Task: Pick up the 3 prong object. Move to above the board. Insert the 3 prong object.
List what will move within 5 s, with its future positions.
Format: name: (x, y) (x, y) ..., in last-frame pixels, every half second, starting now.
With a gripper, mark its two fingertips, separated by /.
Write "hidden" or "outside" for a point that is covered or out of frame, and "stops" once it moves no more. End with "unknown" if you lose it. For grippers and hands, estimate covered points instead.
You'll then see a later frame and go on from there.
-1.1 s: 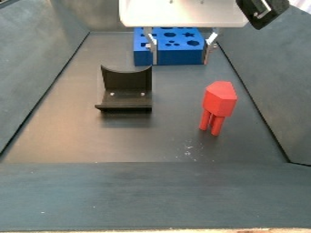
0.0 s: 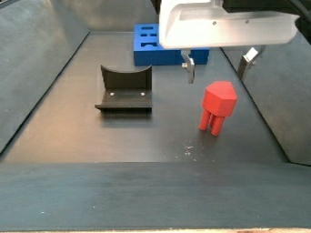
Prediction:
red three-prong object: (218, 107) (219, 107) (222, 107) (223, 106) (221, 103) (216, 83) (214, 50) (211, 18) (207, 2) hidden hidden
gripper: (194, 82)/(237, 80) (197, 101)/(238, 101) (211, 105)/(229, 105) (211, 105)/(230, 105) (208, 102)/(227, 102) (202, 78)/(223, 79) (199, 43)/(222, 44) (197, 4)/(223, 5) outside outside outside

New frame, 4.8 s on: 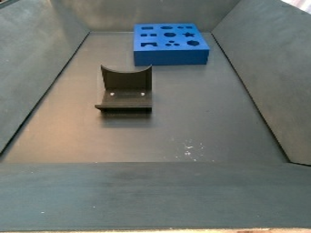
red three-prong object: hidden hidden hidden hidden hidden hidden (177, 2) (177, 10) (178, 21) (179, 25) (177, 24)
gripper: outside outside outside outside outside outside outside (170, 7)/(181, 6) (170, 20)/(180, 18) (172, 24)/(180, 21) (171, 24)/(179, 20)

